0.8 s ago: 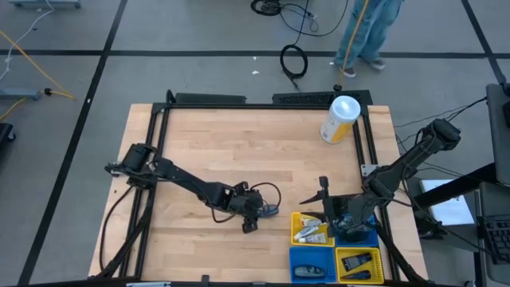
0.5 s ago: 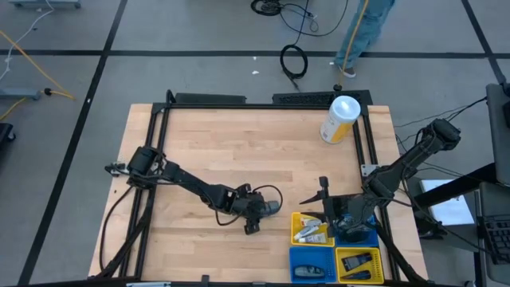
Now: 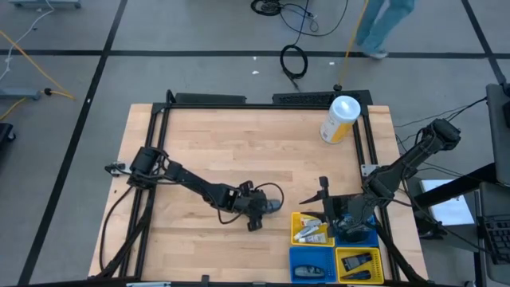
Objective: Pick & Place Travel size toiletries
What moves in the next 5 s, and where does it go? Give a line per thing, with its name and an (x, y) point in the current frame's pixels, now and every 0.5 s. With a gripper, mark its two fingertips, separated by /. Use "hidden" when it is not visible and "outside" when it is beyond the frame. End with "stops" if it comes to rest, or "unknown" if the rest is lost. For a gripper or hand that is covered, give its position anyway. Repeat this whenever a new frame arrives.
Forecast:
grey roll-on deodorant bottle: (267, 206) (268, 205) (270, 204) (275, 201) (281, 199) (283, 197) (284, 196) (294, 210) (304, 225) (314, 239) (317, 254)
robot's left gripper: (262, 201)/(264, 213) (263, 203)/(264, 212) (266, 202)/(267, 211) (271, 198)/(272, 208) (279, 194)/(280, 204) (283, 189)/(284, 200) (284, 190)/(284, 201) (283, 187)/(285, 204) (280, 186)/(281, 210) (277, 193)/(277, 216) (277, 191)/(277, 214)
robot's right gripper: (301, 212)/(300, 204) (301, 212)/(300, 204) (301, 212)/(300, 204) (298, 205)/(298, 193) (293, 206)/(293, 189) (285, 205)/(285, 187) (284, 204)/(283, 192) (285, 206)/(283, 194) (293, 213)/(291, 201) (316, 247)/(311, 234) (314, 264)/(310, 251)

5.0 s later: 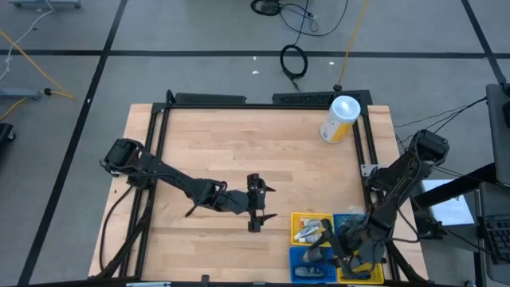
robot's left gripper: (277, 191)/(277, 214) (277, 191)/(277, 214) (277, 192)/(277, 214) (273, 176)/(277, 197) (238, 148)/(245, 167) (207, 141)/(216, 156) (203, 144)/(212, 159) stops
robot's right gripper: (314, 264)/(310, 251) (312, 263)/(308, 251) (311, 267)/(304, 244) (302, 239)/(300, 218) (308, 179)/(311, 161) (314, 163)/(320, 147) (315, 160)/(322, 145) (318, 158)/(324, 144) (323, 152)/(328, 138) stops

